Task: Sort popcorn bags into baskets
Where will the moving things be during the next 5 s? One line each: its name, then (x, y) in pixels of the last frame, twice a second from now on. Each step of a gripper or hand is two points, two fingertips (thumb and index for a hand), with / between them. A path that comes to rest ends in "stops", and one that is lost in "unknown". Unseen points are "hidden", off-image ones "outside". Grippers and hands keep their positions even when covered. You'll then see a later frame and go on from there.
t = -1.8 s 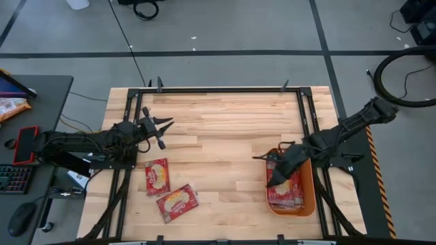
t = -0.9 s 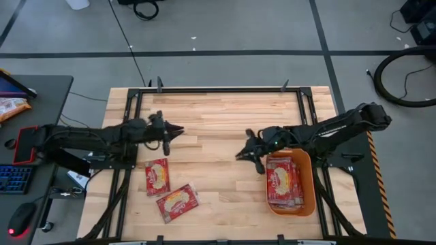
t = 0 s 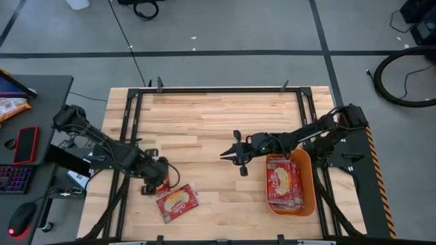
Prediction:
red popcorn bag: (157, 177) (157, 177) (159, 176) (170, 165) (170, 160) (168, 159) (168, 160) (167, 159) (176, 164) stops
robot's left gripper: (158, 174)/(158, 177) (152, 175)/(156, 179) (158, 175)/(162, 180) (172, 161)/(170, 167) (177, 164)/(179, 173) (185, 162)/(187, 172) (184, 163)/(185, 172) (182, 169)/(182, 170) (191, 170)/(191, 170) stops
robot's right gripper: (220, 158)/(220, 156) (221, 155)/(220, 153) (220, 155)/(220, 152) (221, 155)/(220, 153) (221, 156)/(221, 153) (221, 156)/(221, 153) (221, 156)/(221, 153) (222, 159)/(221, 156) (221, 168)/(220, 164) (204, 173)/(201, 164) (193, 171)/(191, 161)

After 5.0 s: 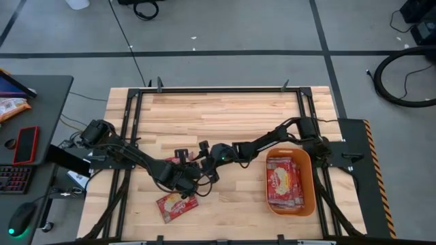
red popcorn bag: (178, 163) (180, 161) (181, 159) (191, 160) (212, 164) (237, 173) (273, 192) (279, 187) (280, 177) (280, 167) (281, 160)
robot's left gripper: (192, 168)/(192, 168) (193, 167)/(193, 168) (193, 167)/(193, 169) (182, 160)/(183, 166) (191, 152)/(192, 158) (202, 160)/(202, 166) stops
robot's right gripper: (193, 171)/(191, 161) (193, 165)/(192, 161) (192, 163)/(192, 163) (201, 160)/(201, 160) (219, 162)/(219, 162) (244, 168)/(244, 168) (277, 183)/(277, 183) (287, 172)/(287, 172) (290, 170)/(290, 170) (299, 160)/(299, 160) (296, 153)/(296, 153)

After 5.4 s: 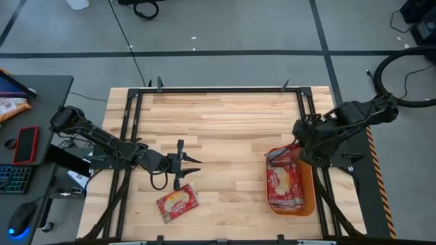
red popcorn bag: (283, 155) (285, 164) (290, 175) (293, 184) (295, 187) stops
red popcorn bag: (178, 203) (178, 203) (178, 203) (178, 203) (178, 203) (179, 201) (191, 183) (207, 157) (210, 152) (213, 154) (216, 157)
robot's left gripper: (202, 163)/(202, 169) (202, 163)/(202, 169) (202, 163)/(201, 169) (202, 163)/(202, 168) (203, 164)/(202, 170) (180, 195)/(178, 200) (192, 177)/(192, 182) (202, 168)/(203, 173) (201, 161)/(202, 171) (201, 165)/(201, 166) (203, 165)/(203, 166)
robot's right gripper: (297, 147)/(297, 146) (294, 175)/(294, 175) (283, 193)/(283, 192) (283, 206)/(287, 201) (251, 184)/(252, 177) (238, 164)/(238, 156) (232, 162)/(232, 154) (233, 161)/(233, 154) (236, 164)/(236, 157) (233, 166)/(233, 159) (227, 169)/(226, 161)

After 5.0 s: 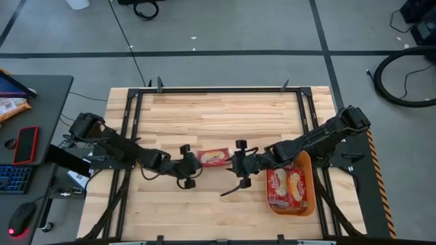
red popcorn bag: (296, 187) (296, 187) (296, 187) (296, 187) (296, 187) (296, 187) (296, 187) (296, 190) (296, 199) stops
red popcorn bag: (216, 157) (222, 160) (228, 163) (234, 167) (268, 159) (277, 168) (279, 167) (283, 176) (286, 185) stops
robot's left gripper: (203, 165)/(203, 166) (211, 167)/(211, 168) (212, 170)/(212, 171) (208, 162)/(207, 171) (204, 151)/(205, 161) (206, 147)/(207, 156) (207, 145)/(207, 154) (206, 145)/(207, 155) (206, 146)/(206, 155) (204, 145)/(204, 155) (198, 145)/(197, 154)
robot's right gripper: (227, 169)/(226, 161) (227, 168)/(226, 160) (228, 165)/(227, 163) (239, 168)/(239, 166) (273, 163)/(274, 161) (280, 173)/(281, 171) (283, 163)/(284, 161) (287, 174)/(288, 172) (278, 197)/(282, 191) (279, 199)/(286, 189) (269, 179)/(274, 169)

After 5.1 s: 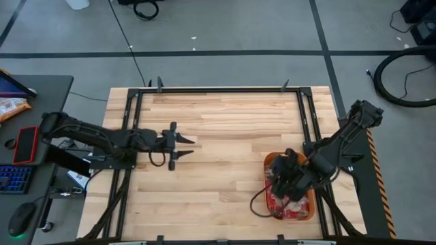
human hand: outside outside outside outside outside outside outside outside (3, 227)/(11, 209) (8, 223)/(22, 204) (8, 224)/(23, 206)
robot's left gripper: (195, 143)/(195, 152) (186, 138)/(187, 145) (177, 129)/(178, 135) (173, 127)/(174, 133) (171, 130)/(172, 136) (174, 144)/(174, 151) stops
robot's right gripper: (267, 178)/(271, 168) (258, 167)/(258, 161) (260, 150)/(259, 144) (268, 141)/(267, 134) (272, 135)/(272, 128) (272, 131)/(272, 125) stops

